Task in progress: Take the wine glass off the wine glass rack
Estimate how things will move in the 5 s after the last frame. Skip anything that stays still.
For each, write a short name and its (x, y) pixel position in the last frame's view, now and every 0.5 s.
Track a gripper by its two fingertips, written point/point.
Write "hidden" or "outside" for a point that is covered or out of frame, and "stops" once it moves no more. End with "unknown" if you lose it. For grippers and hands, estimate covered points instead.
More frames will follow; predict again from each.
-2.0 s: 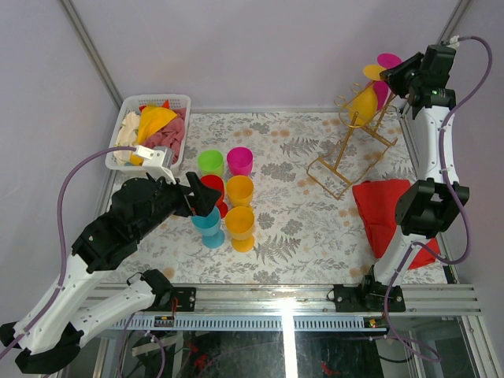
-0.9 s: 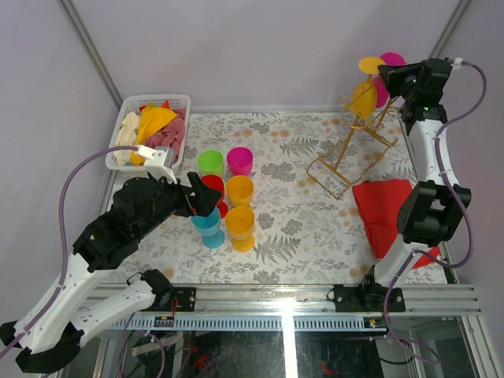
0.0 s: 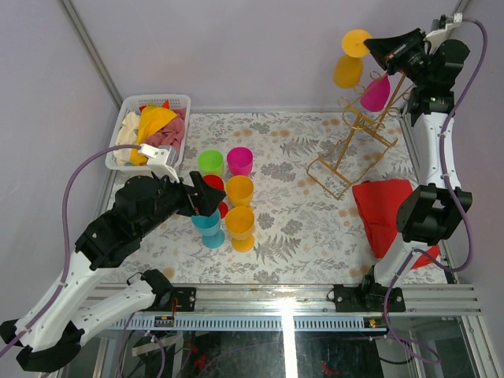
yellow wine glass: (351, 61) (295, 109) (292, 160) (291, 181) (291, 202) (288, 213) (286, 219) (283, 223) (280, 220) (274, 221) (277, 229)
robot's left gripper: (199, 189)/(225, 192) (206, 184)/(230, 186) (233, 183)/(250, 188) (274, 203)/(286, 211) (270, 187)/(286, 194) (265, 180)/(286, 185) (273, 196)/(287, 203) (281, 204)/(282, 206) (279, 204)/(279, 204) (272, 210)/(272, 210) (285, 231)/(285, 231)
robot's right gripper: (365, 42)/(365, 42) (306, 101)/(306, 101) (299, 174)/(299, 174) (300, 199)/(300, 199) (302, 235)/(302, 235) (306, 250)/(306, 250) (307, 255)/(307, 255) (308, 259)/(308, 259) (308, 260)/(305, 248) (313, 263)/(310, 239) (323, 202)/(346, 178)

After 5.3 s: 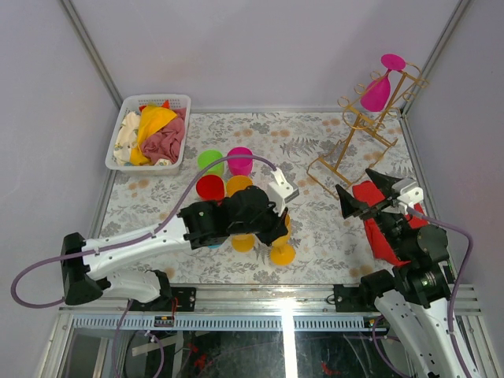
yellow wine glass: (279, 235) (273, 229) (270, 226) stops
robot's left gripper: (287, 231)/(287, 231) (281, 225)/(282, 226) (281, 224)/(286, 228) (278, 206)/(293, 218) (236, 180)/(259, 190) (218, 185)/(244, 195) (215, 188)/(242, 197) (207, 183)/(234, 189) stops
robot's right gripper: (337, 183)/(366, 168) (347, 176)/(378, 166) (349, 175)/(379, 166) (347, 164)/(379, 153) (353, 105)/(391, 103) (393, 78)/(418, 89) (404, 61)/(419, 74) (403, 59)/(415, 70) (403, 59)/(414, 69) (401, 61)/(407, 67) (399, 59)/(404, 65)

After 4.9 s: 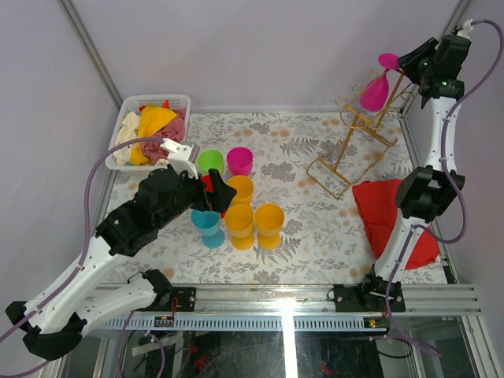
pink wine glass: (378, 86) (378, 85) (377, 84) (376, 83) (377, 83) (380, 83) (379, 82) (378, 78) (374, 72) (362, 65) (342, 64)
robot's right gripper: (400, 60)/(404, 65) (400, 58)/(403, 63) (399, 59)/(401, 64) (397, 60)/(398, 62) (400, 61)/(401, 63) (400, 60)/(400, 63) (397, 61)/(397, 62) (397, 60)/(397, 60) (396, 57)/(396, 57) (383, 43)/(383, 43) (353, 48)/(353, 48)

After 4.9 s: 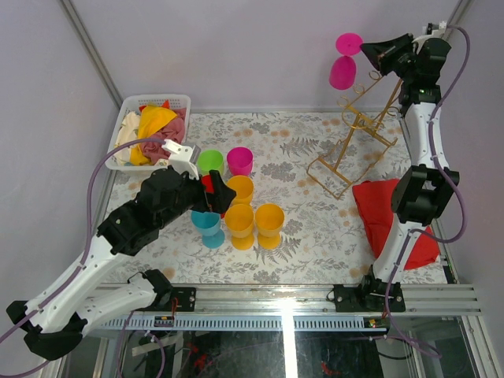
pink wine glass: (344, 63) (319, 95) (289, 137) (275, 163) (275, 173) (273, 180) (269, 204) (274, 212) (281, 217) (288, 222) (287, 231)
robot's left gripper: (208, 187)/(235, 191) (212, 183)/(236, 187) (235, 175)/(249, 182) (264, 184)/(273, 188) (276, 189)/(278, 190) (273, 209)/(273, 209) (252, 249)/(252, 249) (251, 253)/(251, 253) (252, 245)/(249, 261) (245, 236)/(237, 277) (216, 176)/(240, 193)
robot's right gripper: (361, 46)/(361, 46) (326, 68)/(326, 68) (301, 134)/(301, 134) (290, 158)/(290, 158) (291, 172)/(291, 172) (298, 183)/(303, 172) (291, 166)/(298, 160) (283, 189)/(282, 184) (292, 207)/(292, 207) (300, 213)/(300, 213) (276, 259)/(276, 259)

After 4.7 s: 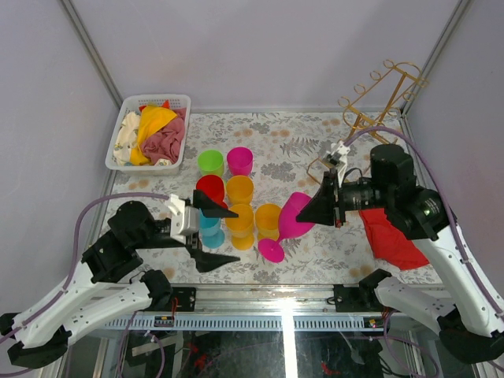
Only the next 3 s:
pink wine glass: (291, 224) (285, 235) (279, 247) (274, 256) stops
robot's left gripper: (241, 219)/(243, 258) (204, 172)/(231, 180) (192, 176)/(220, 175) (194, 177)/(222, 176) (196, 177)/(224, 177) (202, 175)/(230, 175) (166, 160)/(193, 152)
robot's right gripper: (296, 218)/(296, 218) (276, 264)/(276, 264) (272, 270)/(272, 270) (273, 268)/(273, 267) (269, 265)/(270, 248) (262, 186)/(286, 158) (331, 133)/(365, 126)

